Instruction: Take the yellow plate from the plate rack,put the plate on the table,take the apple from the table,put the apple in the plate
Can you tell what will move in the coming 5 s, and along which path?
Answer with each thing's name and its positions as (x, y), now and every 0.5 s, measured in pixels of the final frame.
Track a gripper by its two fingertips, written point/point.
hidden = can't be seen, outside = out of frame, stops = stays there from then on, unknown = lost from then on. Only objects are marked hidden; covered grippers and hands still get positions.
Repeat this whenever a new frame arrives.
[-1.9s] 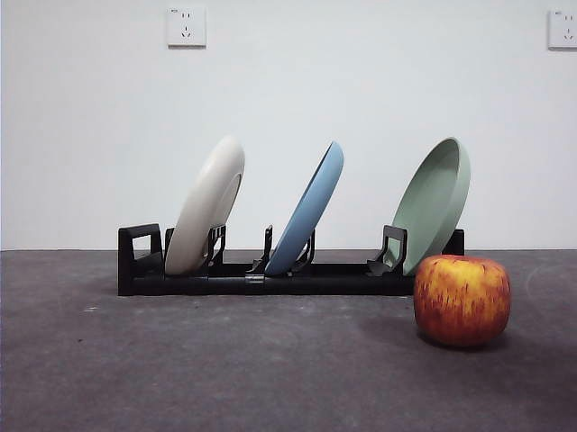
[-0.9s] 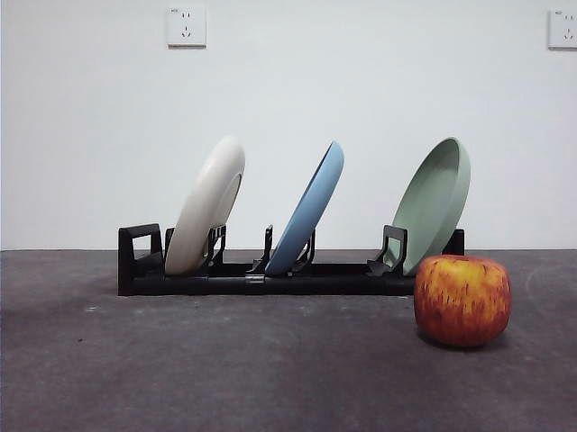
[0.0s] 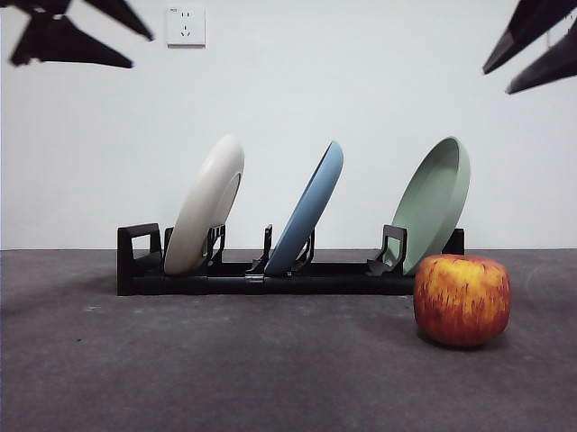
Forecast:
pale cream plate: (206, 205) (206, 205) (207, 186) (178, 78) (183, 2) (220, 233) (248, 324) stops
red and yellow apple: (462, 300) (462, 300) (462, 300) (462, 300) (462, 300) (462, 300) (462, 300) (462, 300) (463, 300) (441, 268) (321, 158)
left gripper: (132, 65)/(152, 39) (184, 119)/(206, 104) (218, 127)/(233, 121) (223, 20)/(227, 17) outside (307, 218)/(312, 213) (319, 356)/(320, 341) (281, 111)/(339, 112) outside outside outside
right gripper: (484, 72)/(507, 92) (477, 69)/(515, 102) (475, 71)/(524, 110) (480, 76)/(529, 112) (480, 76)/(530, 112) (480, 76)/(530, 113) (480, 80)/(532, 118) (431, 104)/(513, 143) (424, 250)/(505, 253) (398, 302)/(474, 287) (274, 183)/(350, 188)

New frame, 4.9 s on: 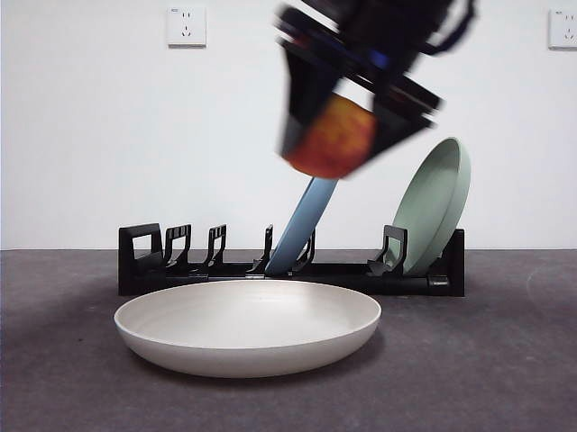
red and yellow apple: (331, 134) (284, 253) (272, 289) stops
right gripper: (283, 157)/(359, 166) (240, 284)/(315, 276) (228, 322)/(304, 308) (225, 329)/(300, 313) (204, 311)/(305, 295) (227, 104)/(315, 129) outside outside (547, 78)/(553, 85) (545, 100)/(552, 108) (545, 100)/(553, 108)

